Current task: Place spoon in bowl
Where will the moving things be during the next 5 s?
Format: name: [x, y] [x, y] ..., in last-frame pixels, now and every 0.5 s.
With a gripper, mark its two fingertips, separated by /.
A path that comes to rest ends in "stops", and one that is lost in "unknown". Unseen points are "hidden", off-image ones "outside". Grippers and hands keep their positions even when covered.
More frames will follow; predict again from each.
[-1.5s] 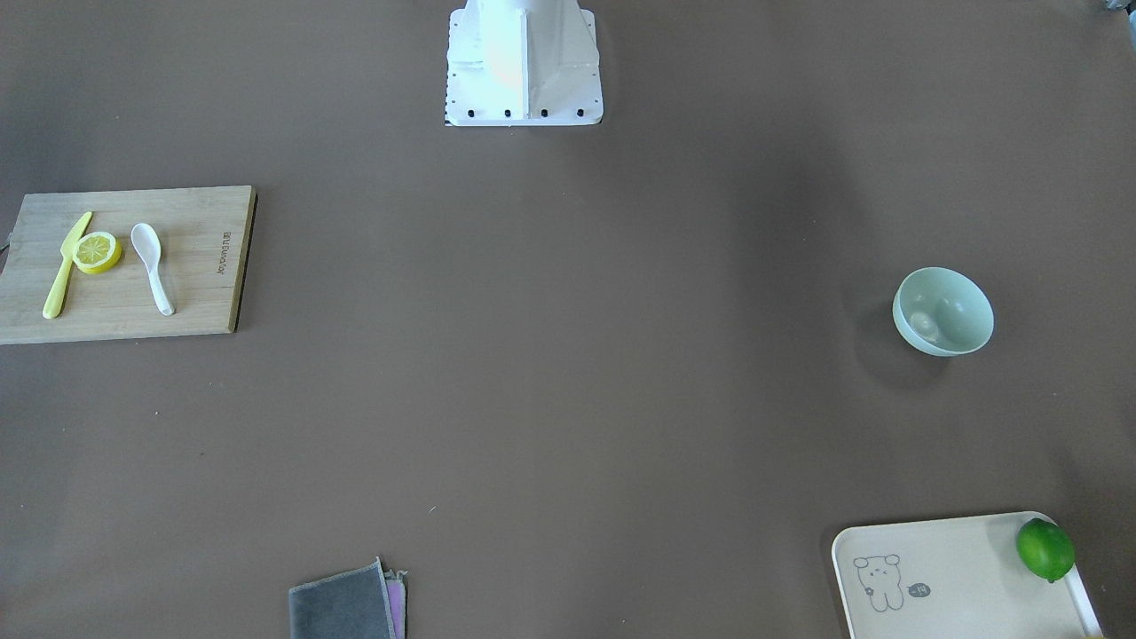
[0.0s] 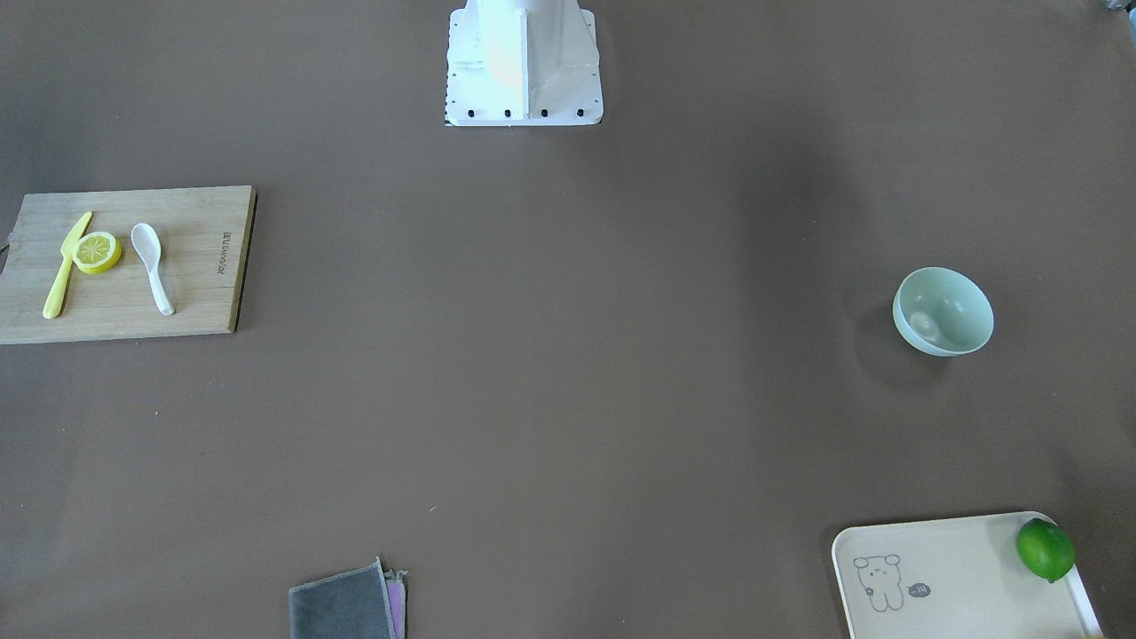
pale green bowl: [943, 311] [943, 311] [943, 311] [943, 311] [943, 311] [943, 311] [943, 311] [943, 311] [937, 306] [926, 302] [888, 317]
robot's left gripper: outside outside outside outside outside/[1073, 241] [1071, 295]/[1010, 277] [1047, 322]/[989, 306] [1022, 325]/[966, 307] [992, 326]/[947, 308] [960, 321]/[954, 319] [911, 335]/[908, 334]

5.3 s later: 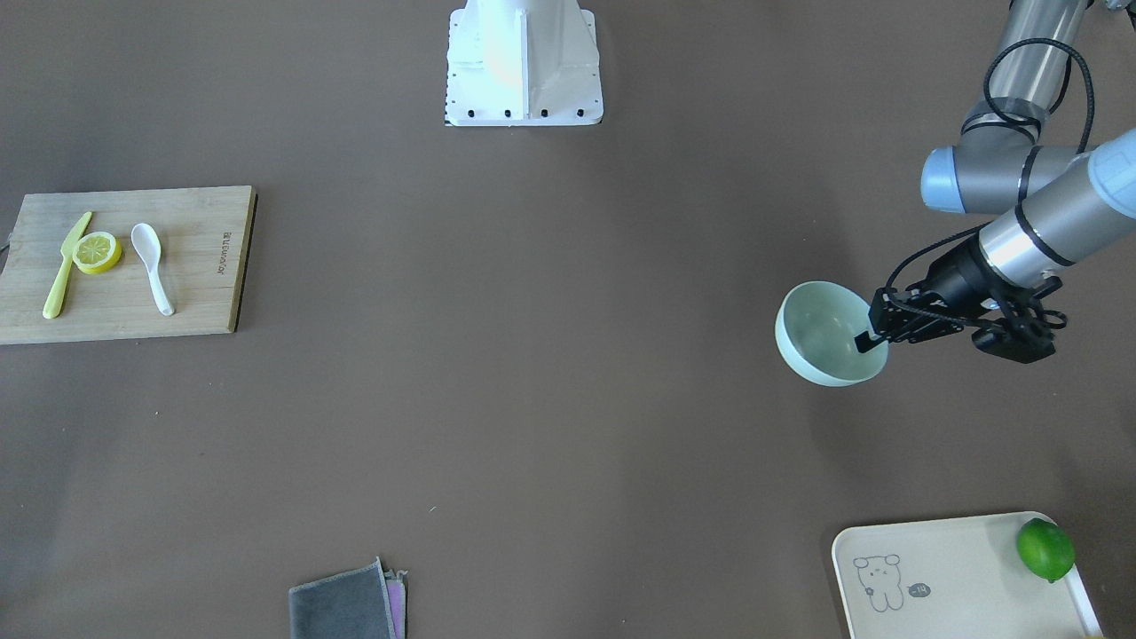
pale green bowl: [831, 334] [681, 320] [548, 307] [542, 306] [537, 306] stops
robot's left gripper: [865, 347]/[862, 347] [673, 346]/[670, 346] [590, 316]/[587, 316] [576, 312]/[573, 311] [598, 309]/[554, 302] [676, 327]/[610, 312] [734, 336]/[664, 314] [744, 338]/[674, 316] stops
robot's right gripper: outside [59, 272]/outside [107, 274]/[37, 289] [120, 272]/[52, 289] [132, 272]/[64, 289] [186, 280]/[118, 299] [197, 271]/[131, 293] [196, 265]/[132, 288] [202, 269]/[139, 291] [200, 272]/[149, 290] [190, 277]/[160, 287]

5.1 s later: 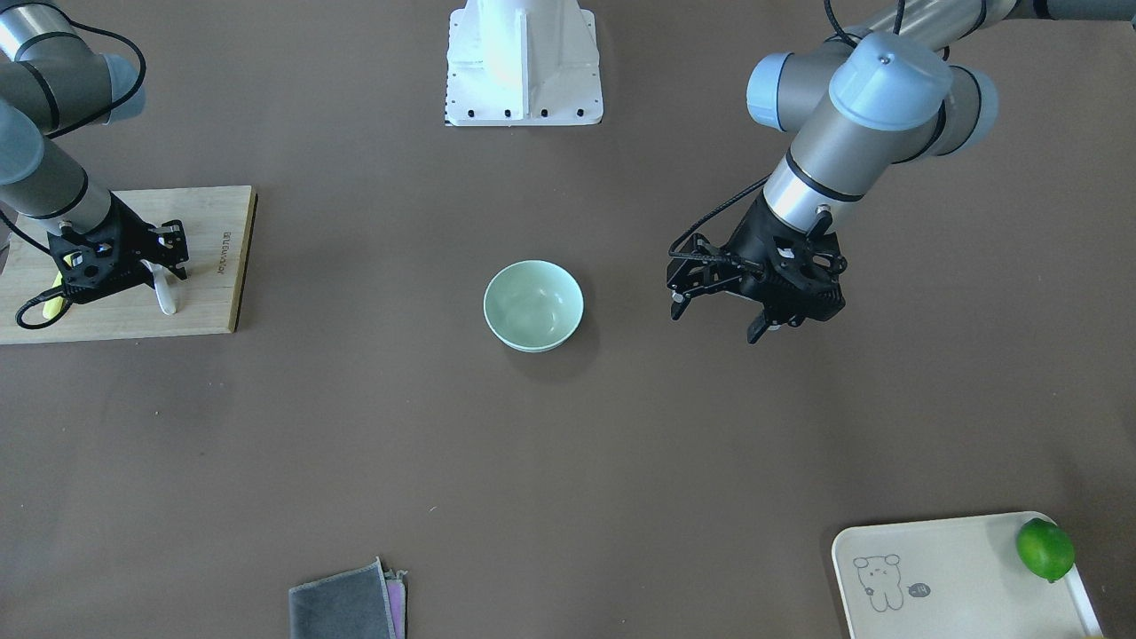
white soup spoon: [154, 266] [160, 269] [170, 271] [237, 275] [335, 282] [405, 295] [475, 308] [528, 319] stops
robot's left gripper: [746, 337]/[677, 315] [745, 337]/[676, 315] [752, 338]/[684, 315] [815, 352]/[746, 326] [978, 365]/[902, 340] [1077, 338]/[999, 324] [1106, 333]/[1027, 322] [1112, 334]/[1034, 325] [1115, 338]/[1036, 329] outside/[1063, 315] outside
robot's right gripper: [189, 277]/[160, 287] [179, 282]/[168, 286] [171, 280]/[166, 282] [232, 295]/[227, 296] [346, 297]/[340, 298] [449, 319]/[443, 319] [510, 327]/[504, 328] [527, 339]/[522, 339] [552, 347]/[522, 347] [500, 344]/[426, 347] [276, 338]/[195, 348]

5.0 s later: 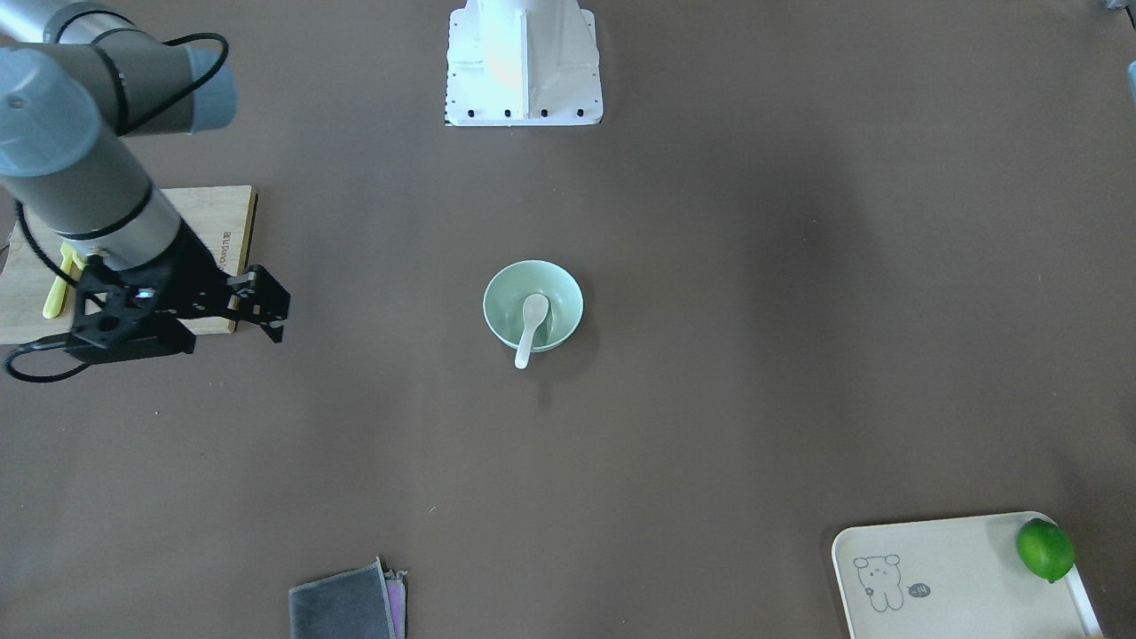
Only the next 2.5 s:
robot's right gripper: [282, 338]/[202, 348] [56, 320]/outside outside outside outside outside

